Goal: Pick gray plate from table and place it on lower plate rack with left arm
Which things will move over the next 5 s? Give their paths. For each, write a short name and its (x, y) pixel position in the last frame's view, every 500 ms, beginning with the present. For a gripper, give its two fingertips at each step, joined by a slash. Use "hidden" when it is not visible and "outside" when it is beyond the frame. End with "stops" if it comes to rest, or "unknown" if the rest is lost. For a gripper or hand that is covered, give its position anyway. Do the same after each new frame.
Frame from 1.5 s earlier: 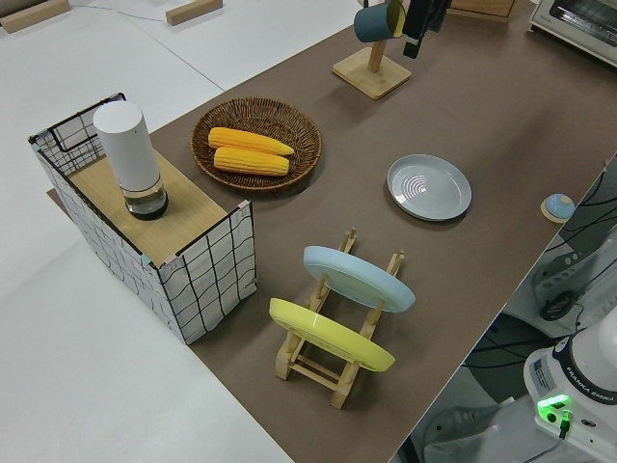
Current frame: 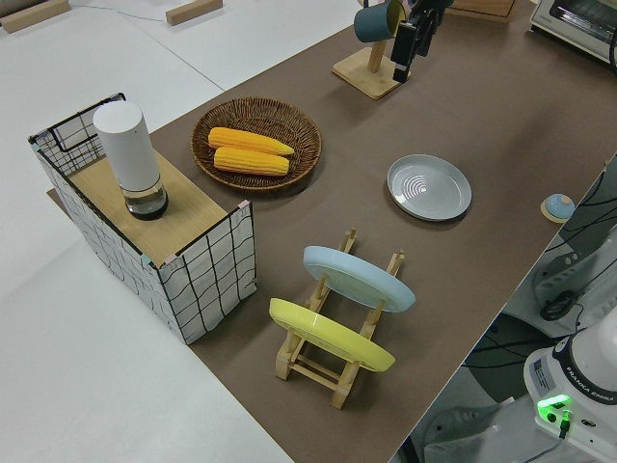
gray plate: (429, 187) (429, 187) (429, 187) (429, 186) (428, 185) (427, 184) (418, 172) (409, 160) (400, 176) (391, 200) (385, 216)
black robot gripper: (399, 80)/(421, 54) (392, 133)/(412, 107) (404, 183)/(421, 157) (408, 199)/(421, 179) (409, 204)/(416, 191) (410, 209)/(412, 204) (403, 192)/(405, 187) (396, 173)/(398, 169) (389, 180)/(391, 174) (383, 192)/(385, 186) (380, 201)/(383, 194)

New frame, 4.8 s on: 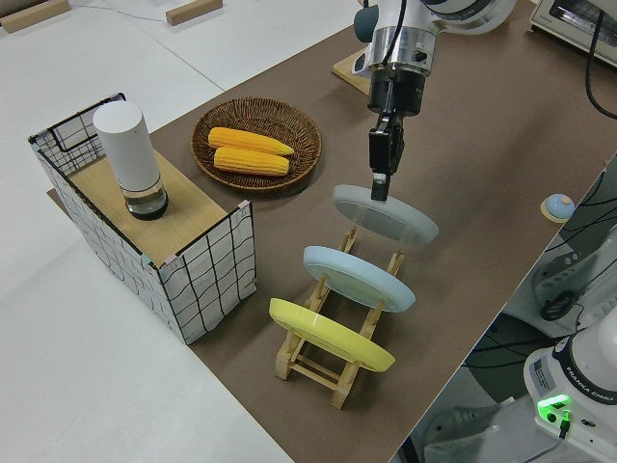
gray plate: (386, 214) (385, 219) (385, 225) (384, 229) (382, 232) stops
black robot gripper: (379, 200)/(382, 193) (381, 202)/(384, 196) (384, 204)/(386, 199) (384, 205)/(388, 196) (384, 204)/(389, 190) (384, 204)/(391, 184) (388, 183)/(391, 167) (394, 152)/(391, 144) (398, 115)/(405, 101) (402, 78)/(419, 58) (404, 49)/(430, 25)

